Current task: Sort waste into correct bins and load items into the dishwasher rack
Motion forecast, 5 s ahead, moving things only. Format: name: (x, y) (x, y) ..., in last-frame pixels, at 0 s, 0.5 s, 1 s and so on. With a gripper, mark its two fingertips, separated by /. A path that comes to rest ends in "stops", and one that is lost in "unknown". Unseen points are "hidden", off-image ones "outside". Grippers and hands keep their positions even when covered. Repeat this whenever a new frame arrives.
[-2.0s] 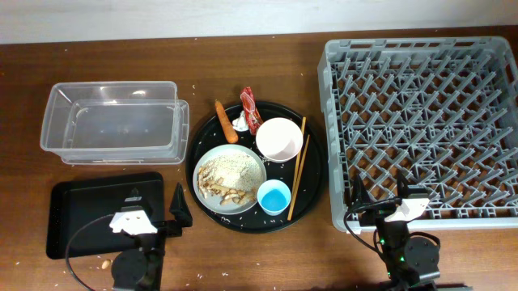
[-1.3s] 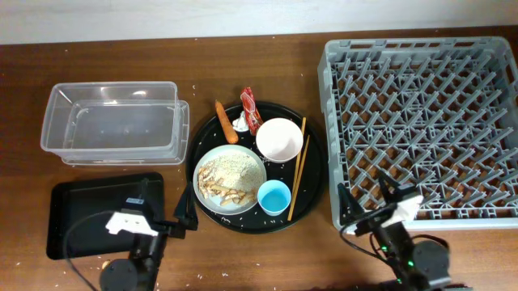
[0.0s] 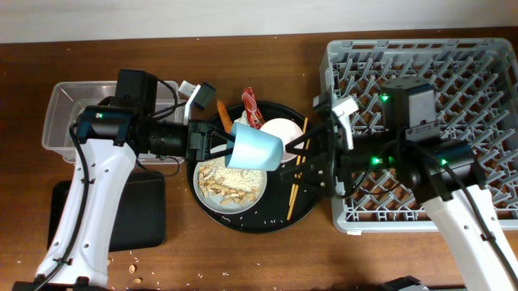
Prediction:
blue cup: (254, 148) (261, 147) (289, 149) (453, 147) (429, 179) (435, 174) hidden hidden (435, 179) stops
pale pink bowl: (279, 140) (279, 140) (279, 140) (279, 140) (279, 140) (275, 144) (368, 124) (416, 120) (392, 137) stops
wooden chopstick: (298, 161) (298, 161) (298, 161) (298, 161) (298, 161) (294, 162) (280, 161) (269, 160) stops
wooden chopstick: (299, 177) (299, 177) (299, 177) (299, 177) (299, 177) (299, 177) (299, 177) (298, 178) (302, 175) (319, 165) (336, 154)
left gripper: (236, 139)/(234, 151) (239, 141)/(238, 155) (240, 142)/(239, 157) (262, 154)/(264, 160) (258, 157)/(261, 164) (157, 172)/(158, 213) stops
right gripper: (282, 175)/(286, 147) (268, 162)/(279, 133) (296, 167)/(307, 139) (440, 168)/(444, 150) (410, 144)/(417, 125) (286, 150)/(291, 144) (375, 134)/(383, 126) (392, 127)/(400, 119) (306, 139)/(315, 133) (287, 145)/(297, 141) (268, 152)/(278, 149)

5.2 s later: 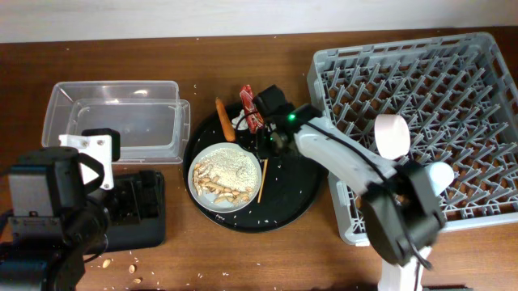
wooden chopstick: (265, 160) (348, 116) (345, 132) (342, 149) stops
carrot: (224, 120) (224, 121) (224, 121) (224, 121) (224, 121) (224, 121) (173, 138) (130, 194) hidden hidden (125, 224)
red wrapper: (251, 109) (251, 109) (251, 109) (251, 109) (251, 109) (251, 109) (252, 109) (253, 109) (249, 111) (242, 113) (179, 122)
left gripper: (157, 172)/(158, 213) (157, 172)/(158, 213) (157, 174)/(158, 215) (158, 175)/(159, 217) (176, 162)/(182, 193) (220, 129)/(241, 133) (168, 145)/(186, 142) (123, 154)/(140, 162) (162, 140)/(177, 152) (240, 117)/(253, 120) (205, 115)/(211, 130)
right gripper: (261, 155)/(271, 153) (344, 116)/(350, 108) (347, 150)/(371, 142) (350, 184)/(392, 175) (346, 179)/(391, 173) stops

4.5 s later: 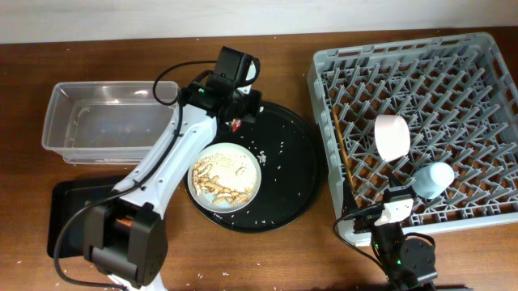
red wrapper: (240, 111) (174, 123) (152, 127) stops
light grey plate: (224, 178) (224, 178) (224, 178) (220, 180) (162, 215) (132, 197) (124, 178) (193, 150) (341, 115) (353, 137) (353, 137)
rice and peanut shells: (223, 179) (223, 179) (223, 179) (219, 181) (161, 218) (126, 214) (117, 217) stops
left gripper: (238, 116)/(250, 120) (203, 115)/(208, 131) (220, 147)/(226, 162) (256, 194)/(266, 203) (193, 213)/(204, 220) (147, 186)/(154, 191) (129, 176)/(135, 180) (198, 151)/(205, 154) (336, 107)/(344, 113) (236, 129)/(240, 162) (142, 177)/(190, 186)

